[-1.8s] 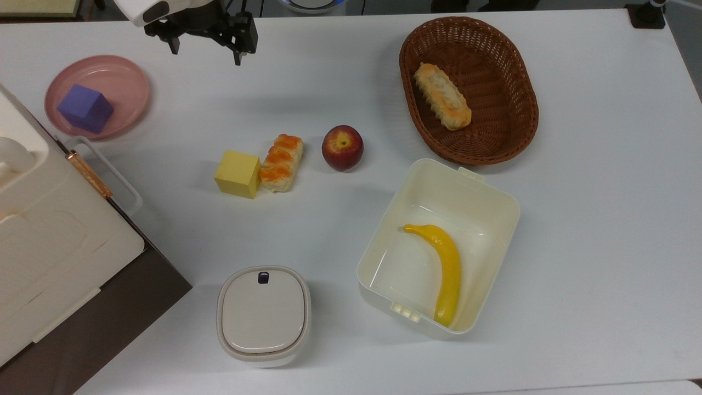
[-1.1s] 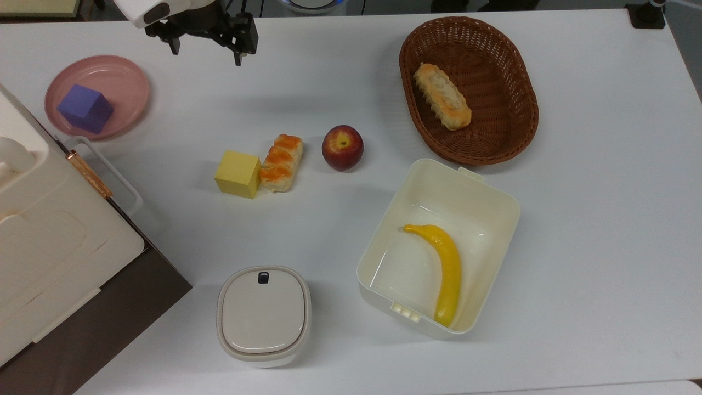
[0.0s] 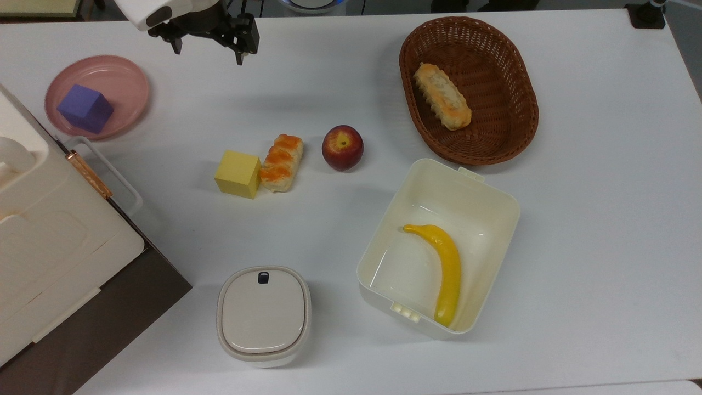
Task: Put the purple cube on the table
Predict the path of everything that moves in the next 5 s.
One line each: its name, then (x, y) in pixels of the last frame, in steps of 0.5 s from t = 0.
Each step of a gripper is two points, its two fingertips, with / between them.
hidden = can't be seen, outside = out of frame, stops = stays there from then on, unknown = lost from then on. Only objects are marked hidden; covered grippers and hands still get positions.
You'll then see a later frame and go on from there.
gripper: (181, 48)/(237, 58) (181, 48)/(237, 58) (178, 47)/(235, 57) (138, 48)/(195, 60) (127, 62)/(183, 73) (112, 69)/(166, 81) (53, 39)/(104, 56) (34, 58)/(81, 73) (51, 92)/(94, 105) (62, 98)/(102, 110) (64, 99)/(91, 106)

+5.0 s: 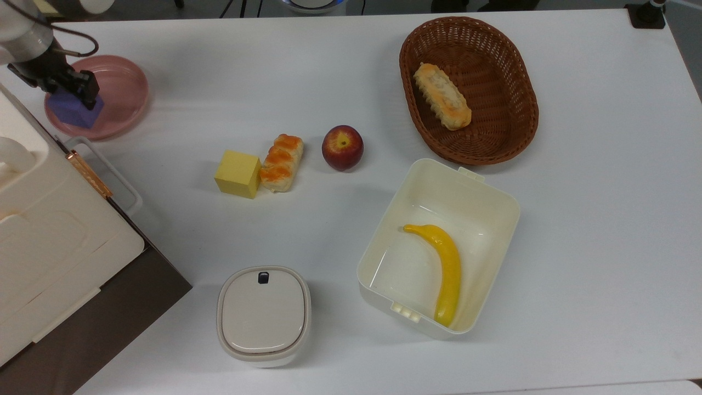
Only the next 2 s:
purple cube: (76, 104) (117, 121) (187, 220) stops
gripper: (64, 99)/(91, 106) (97, 111)/(130, 115) (161, 133)/(213, 140) (207, 75)/(266, 77) (191, 10)/(254, 14)

